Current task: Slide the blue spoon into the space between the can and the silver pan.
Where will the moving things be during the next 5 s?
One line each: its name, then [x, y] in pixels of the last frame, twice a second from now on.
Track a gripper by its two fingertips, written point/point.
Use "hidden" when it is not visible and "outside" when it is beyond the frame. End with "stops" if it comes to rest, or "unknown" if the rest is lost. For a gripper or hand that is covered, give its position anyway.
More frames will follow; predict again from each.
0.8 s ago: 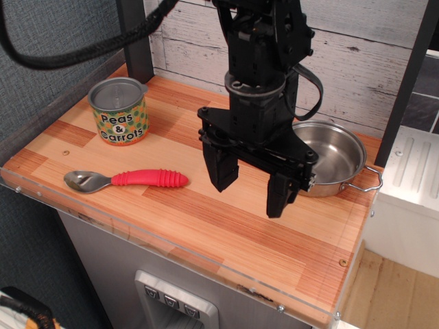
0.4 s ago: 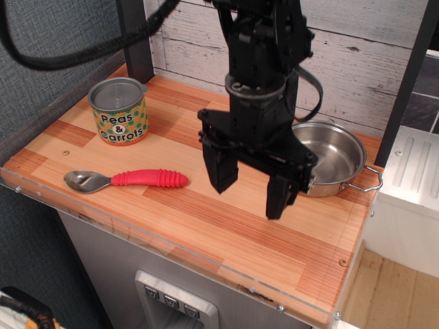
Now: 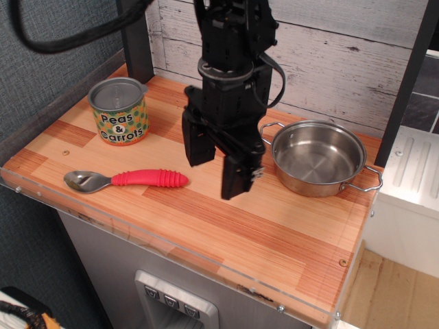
red-handled spoon: [127, 180] [127, 180] [127, 180] [127, 179] [128, 174] [139, 172] [158, 159] [186, 132] [196, 127] [202, 131] [203, 132]
black robot gripper: [200, 164]/[232, 197] [169, 151]/[177, 185] [150, 147]/[143, 181] [147, 160]/[141, 188] [146, 176]/[144, 190] [159, 172]/[157, 185] [177, 157]/[177, 169] [201, 130]/[206, 141] [209, 125]/[215, 135] [215, 127]/[221, 138] [201, 120]/[215, 134]

